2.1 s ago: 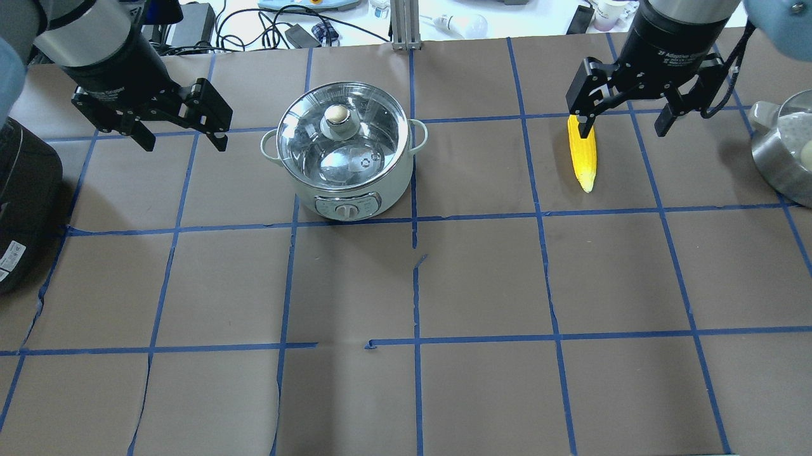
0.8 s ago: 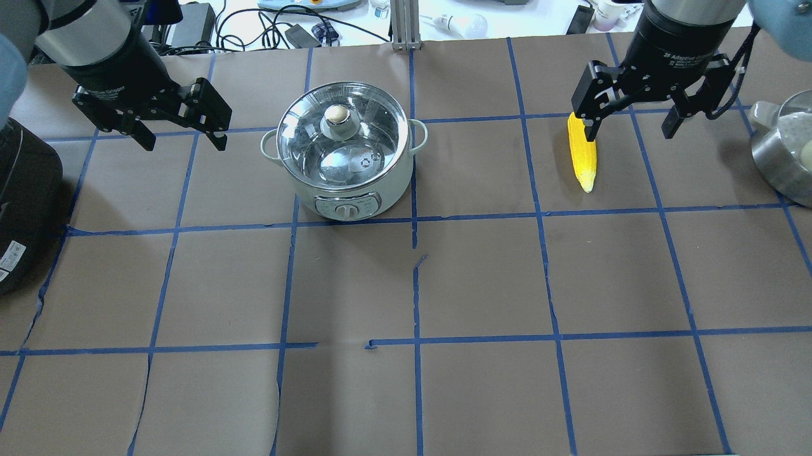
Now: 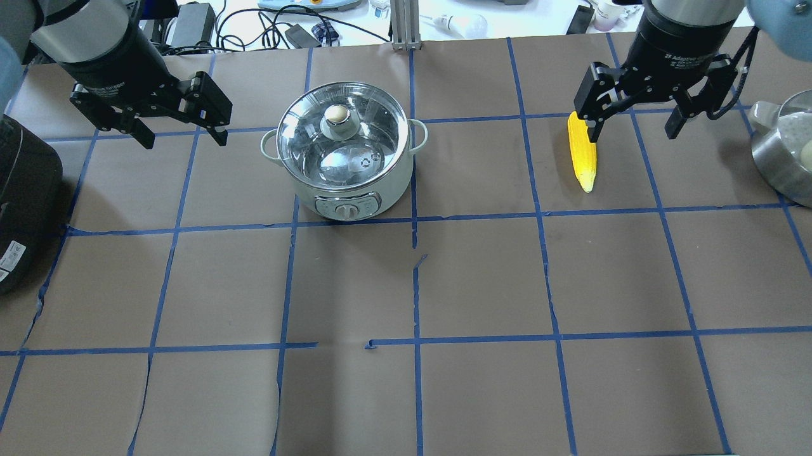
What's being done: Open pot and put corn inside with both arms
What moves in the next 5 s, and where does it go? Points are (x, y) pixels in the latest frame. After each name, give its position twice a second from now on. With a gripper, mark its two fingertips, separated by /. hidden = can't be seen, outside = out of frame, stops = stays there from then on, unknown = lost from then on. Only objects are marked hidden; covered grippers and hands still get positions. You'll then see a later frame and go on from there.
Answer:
glass pot lid: (343, 134) (343, 134) (343, 134) (343, 134) (343, 134) (343, 134) (343, 134) (343, 134) (345, 134) (329, 116) (243, 112)
yellow corn cob: (582, 151) (582, 151) (582, 151) (582, 151) (582, 151) (582, 151) (585, 152) (591, 142) (598, 123) (560, 120) (523, 117)
robot's left gripper: (155, 144)/(222, 141) (150, 142)/(219, 139) (148, 145)/(218, 142) (149, 145)/(218, 142) (160, 137)/(227, 132) (242, 118)/(299, 110) (294, 114)/(345, 107) (317, 117)/(362, 112) (329, 118)/(355, 116) (313, 95)/(340, 93) (224, 91)/(252, 91)
robot's right gripper: (594, 138)/(665, 135) (590, 135)/(660, 132) (571, 121)/(632, 119) (574, 116)/(626, 118) (571, 128)/(617, 130) (567, 145)/(611, 147) (570, 152)/(604, 155) (582, 140)/(603, 142) (589, 117)/(612, 119) (552, 114)/(572, 117) (513, 109)/(533, 110)

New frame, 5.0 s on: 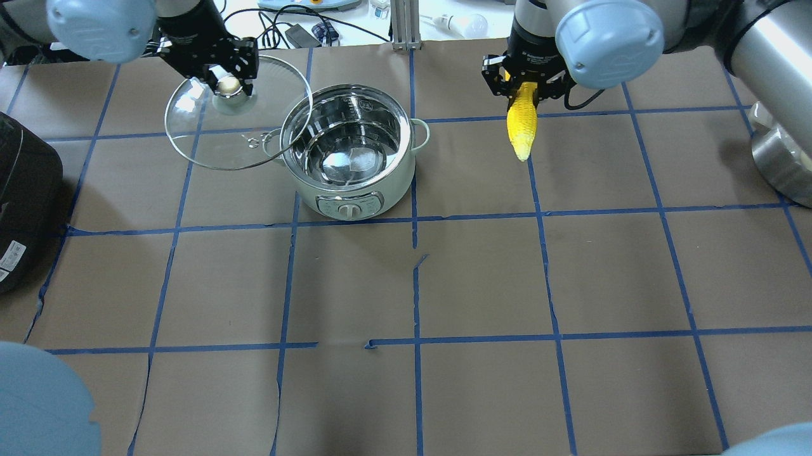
glass pot lid: (239, 111) (163, 165) (157, 194) (171, 205) (176, 212) (176, 214) stops
yellow corn cob: (521, 117) (415, 100) (349, 118) (348, 134) (354, 147) stops
robot's left gripper: (219, 93)/(247, 92) (141, 145)/(167, 145) (139, 178)/(163, 180) (154, 190)/(176, 191) (160, 198)/(182, 199) (157, 201)/(179, 202) (155, 201)/(179, 202) (135, 183)/(178, 184) (113, 157)/(167, 153) (123, 152)/(187, 150) (150, 155)/(217, 152)
robot's right gripper: (510, 108)/(530, 109) (407, 88)/(426, 89) (344, 108)/(361, 109) (335, 120)/(360, 120) (323, 110)/(372, 109) (380, 97)/(436, 93) (499, 89)/(563, 93) (538, 114)/(605, 118) (548, 113)/(616, 117) (553, 111)/(623, 115) (555, 104)/(626, 109)

